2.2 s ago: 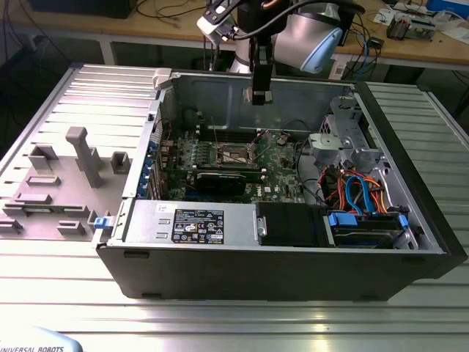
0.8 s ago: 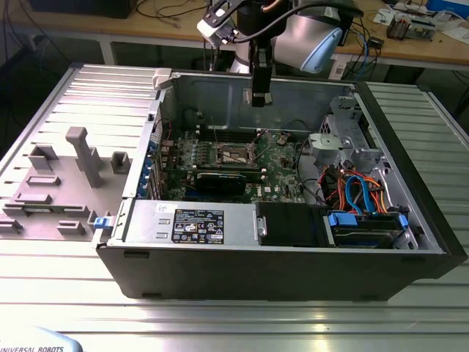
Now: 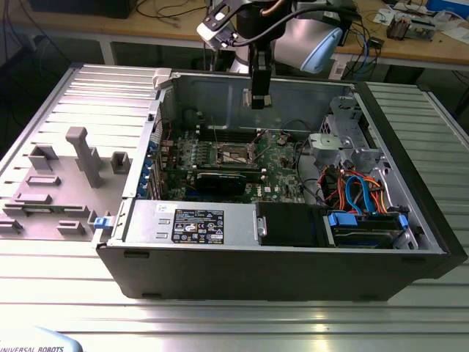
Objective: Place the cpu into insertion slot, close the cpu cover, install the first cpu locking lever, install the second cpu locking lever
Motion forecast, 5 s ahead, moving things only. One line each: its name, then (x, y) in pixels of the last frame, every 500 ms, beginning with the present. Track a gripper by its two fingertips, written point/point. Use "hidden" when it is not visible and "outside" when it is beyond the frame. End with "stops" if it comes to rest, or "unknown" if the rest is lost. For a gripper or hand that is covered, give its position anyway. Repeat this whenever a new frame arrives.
square silver CPU chip: (258, 100) (256, 104) (254, 108) (250, 112) (249, 113) (249, 113) (249, 114) (248, 117) (246, 119) stops
gripper: (257, 108)/(256, 93) (257, 109)/(255, 95) (254, 116)/(253, 101) (249, 120)/(248, 106) (248, 121)/(248, 106) (248, 121)/(248, 106) (248, 122)/(247, 107) (247, 126)/(246, 111) stops

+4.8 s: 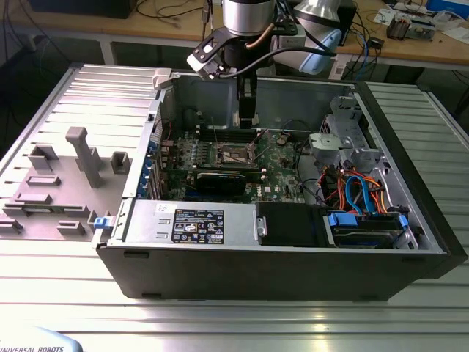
square silver CPU chip: (246, 119) (245, 122) (244, 125) (243, 127) (242, 130) (241, 132) (240, 135) stops
gripper: (246, 127)/(245, 113) (245, 128)/(245, 114) (244, 132)/(244, 118) (243, 136)/(243, 122) (241, 139)/(241, 125) (240, 143)/(240, 129) stops

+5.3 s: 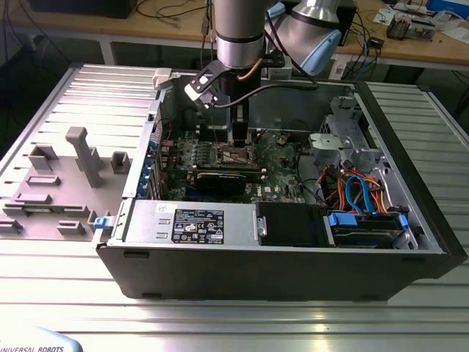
square silver CPU chip: (240, 138) (240, 138) (240, 138) (239, 140) (239, 142) (238, 144) (238, 145) (238, 145) (237, 146) (236, 148) (235, 149)
gripper: (239, 146)/(239, 132) (239, 146)/(239, 132) (239, 146)/(239, 132) (239, 148)/(239, 134) (238, 151)/(238, 137) (238, 153)/(238, 139) (238, 153)/(238, 139) (238, 153)/(238, 139) (237, 155)/(237, 141) (237, 157)/(236, 143) (236, 159)/(235, 145)

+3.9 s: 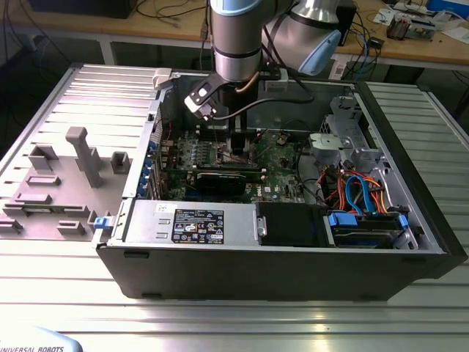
gripper: (238, 154)/(237, 140) (237, 157)/(237, 143) (236, 158)/(236, 144) (234, 162)/(234, 148) (234, 163)/(234, 149) (234, 164)/(234, 150) (234, 164)/(234, 150) (234, 164)/(234, 148) (234, 164)/(234, 148) (234, 163)/(234, 147) (234, 160)/(234, 143)

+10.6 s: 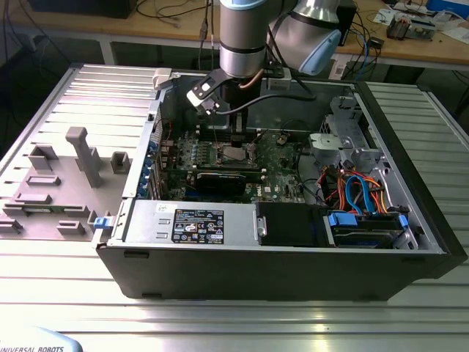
gripper: (236, 147)/(236, 146) (237, 147)/(237, 147) (237, 146)/(237, 146) (237, 143)/(237, 143) (237, 141)/(237, 141) (237, 141)/(237, 141) (238, 141)/(238, 141) (240, 142)/(240, 141) (241, 139)/(241, 138) (241, 136)/(241, 135) (241, 132)/(241, 132)

